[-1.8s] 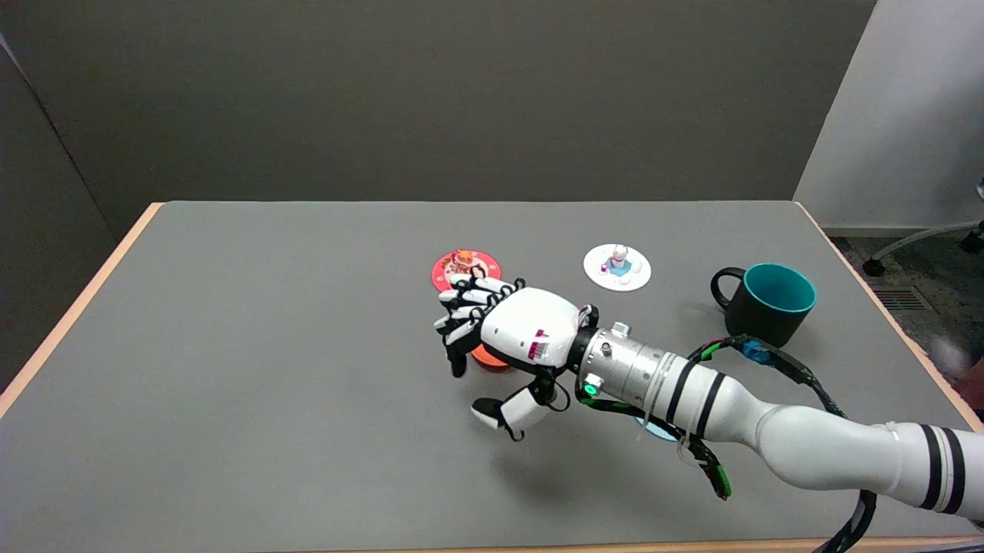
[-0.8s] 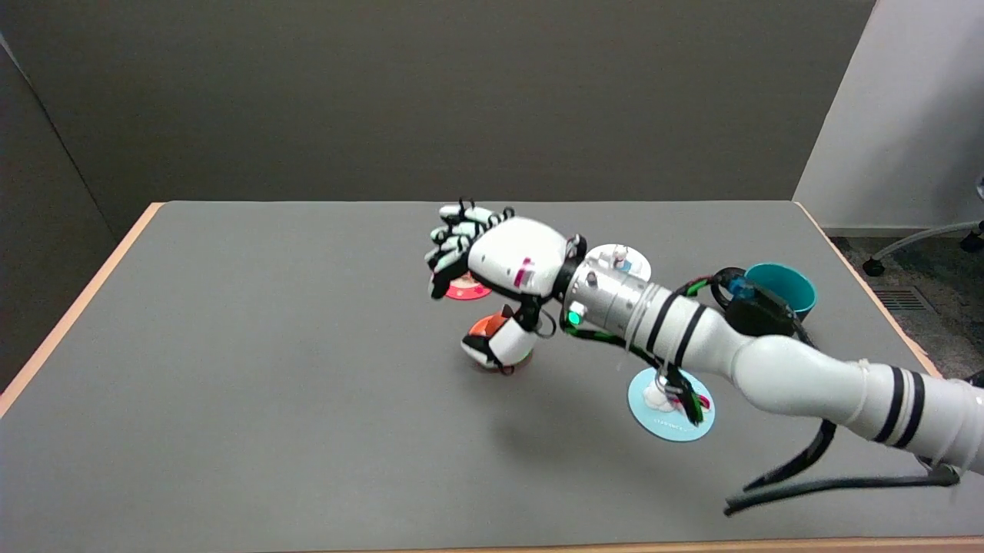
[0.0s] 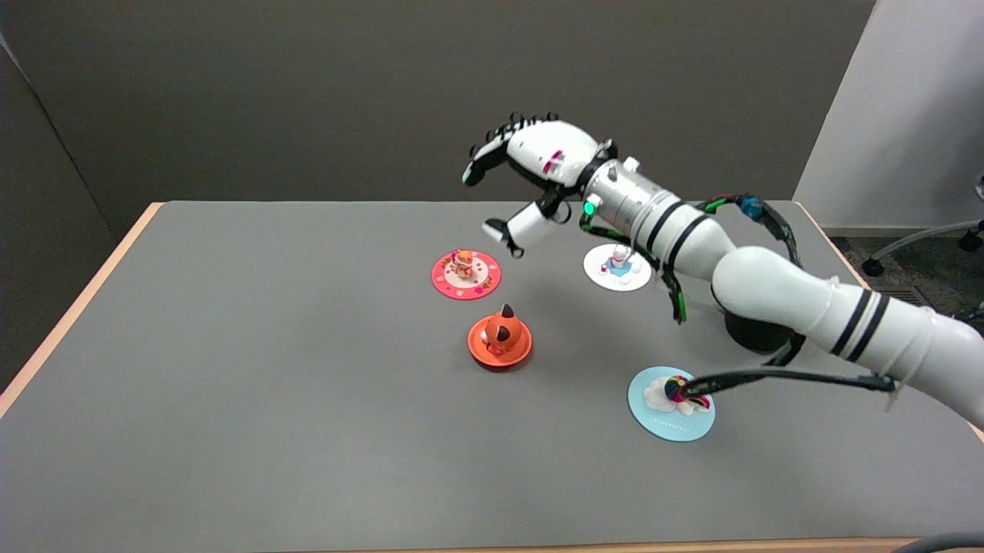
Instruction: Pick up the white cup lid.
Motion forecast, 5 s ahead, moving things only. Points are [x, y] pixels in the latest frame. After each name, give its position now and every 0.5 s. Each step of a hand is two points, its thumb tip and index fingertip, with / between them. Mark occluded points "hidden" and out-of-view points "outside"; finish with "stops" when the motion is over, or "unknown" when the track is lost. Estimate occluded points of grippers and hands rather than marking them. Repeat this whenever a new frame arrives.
robot hand: [484, 224]/[466, 183] [499, 199]/[489, 155] [513, 173]/[512, 128] [530, 157]/[536, 111] [559, 179]/[565, 138] [588, 201]/[594, 165] [609, 234]/[617, 200] [611, 253]/[617, 221] [604, 260]/[605, 227] [605, 259]/[603, 225] [613, 259]/[613, 228]

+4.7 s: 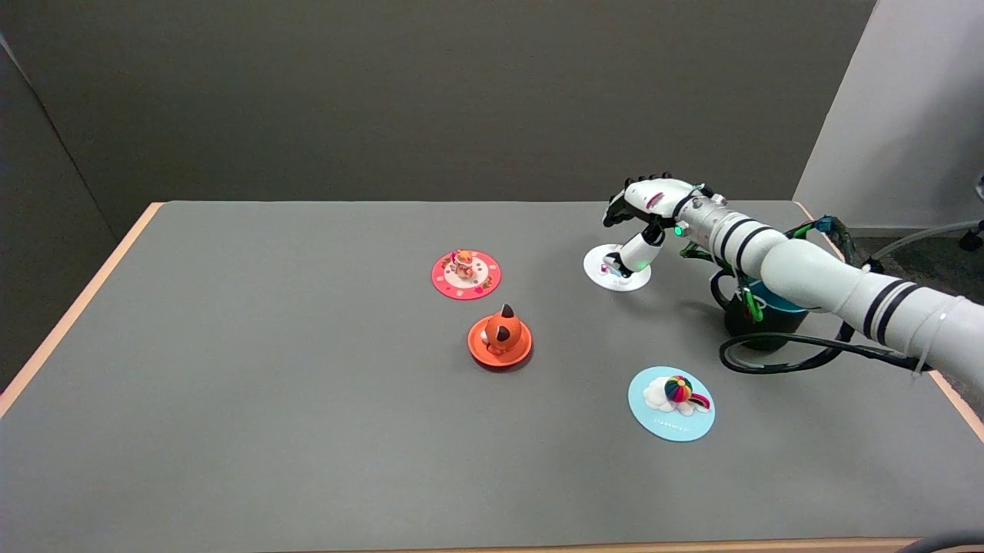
robot hand: [606, 258]/[604, 224] [618, 260]/[618, 230] [620, 262]/[621, 239] [622, 263]/[624, 247] [623, 264]/[626, 250] [619, 263]/[622, 249] [613, 266]/[622, 252] [612, 267]/[621, 252] [614, 266]/[618, 250] stops

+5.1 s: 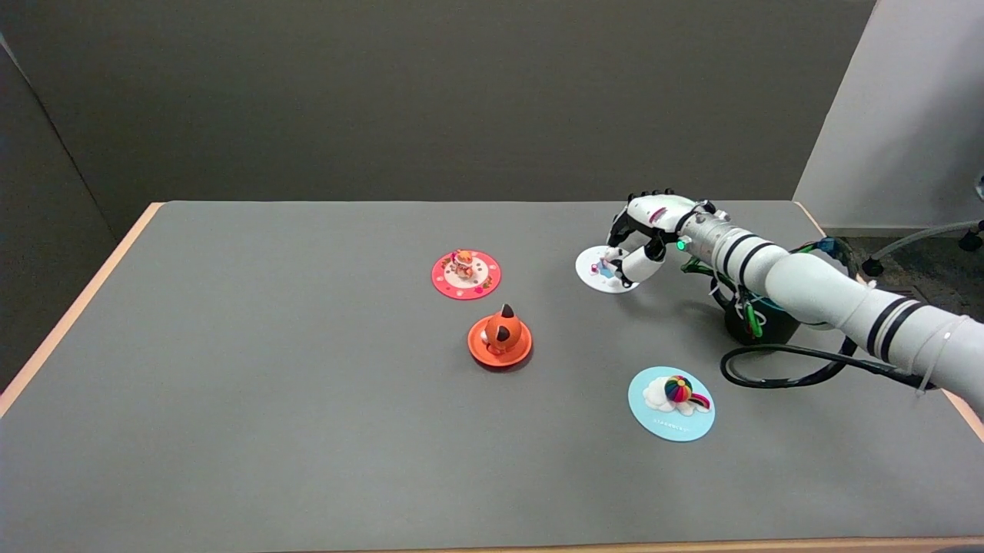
white cup lid with figurine: [609, 269] [609, 269] [609, 270] [609, 270] [606, 265] [606, 253] [610, 241] [618, 234] [626, 227] [618, 272] [618, 272]
robot hand: [612, 264]/[610, 247] [607, 266]/[606, 249] [602, 266]/[607, 253] [601, 264]/[607, 252] [600, 255]/[606, 245] [602, 244]/[608, 234] [607, 233]/[614, 223] [616, 226]/[622, 215] [624, 218]/[630, 207] [643, 209]/[647, 204] [638, 217]/[641, 209]

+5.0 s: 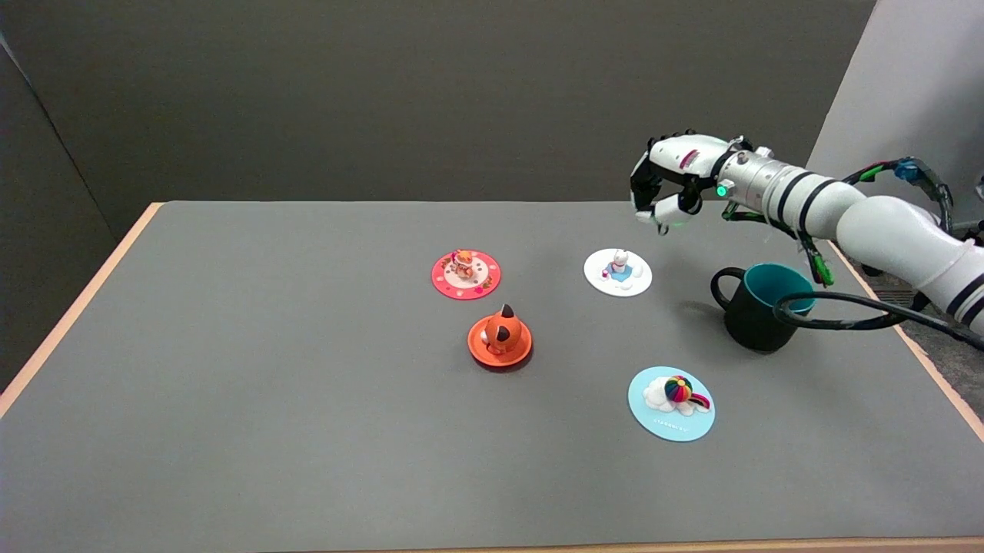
robot hand: [638, 217]/[641, 209] [627, 224]/[630, 214] [615, 231]/[619, 219] [606, 239]/[610, 223] [606, 250]/[610, 226] [608, 259]/[612, 230] [615, 264]/[615, 237] [624, 267]/[621, 243] [617, 267]/[617, 246] [612, 270]/[613, 252] [612, 272]/[618, 260]

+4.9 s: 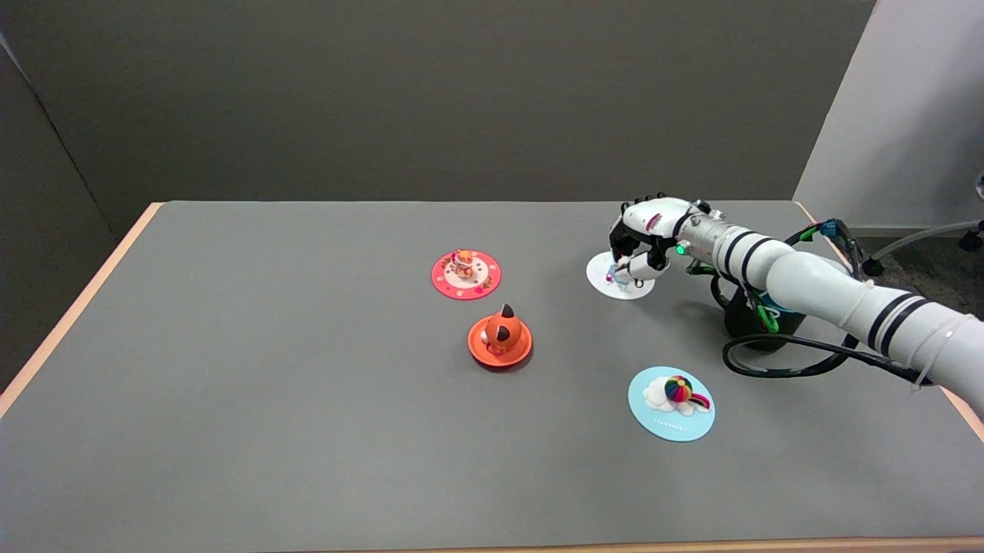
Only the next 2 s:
white cup lid with figurine: [620, 275] [621, 273] [616, 255] [613, 238] [615, 226]
robot hand: [612, 272]/[618, 260] [613, 272]/[618, 260] [613, 254]/[615, 243] [614, 237]/[613, 226] [618, 226]/[615, 214]

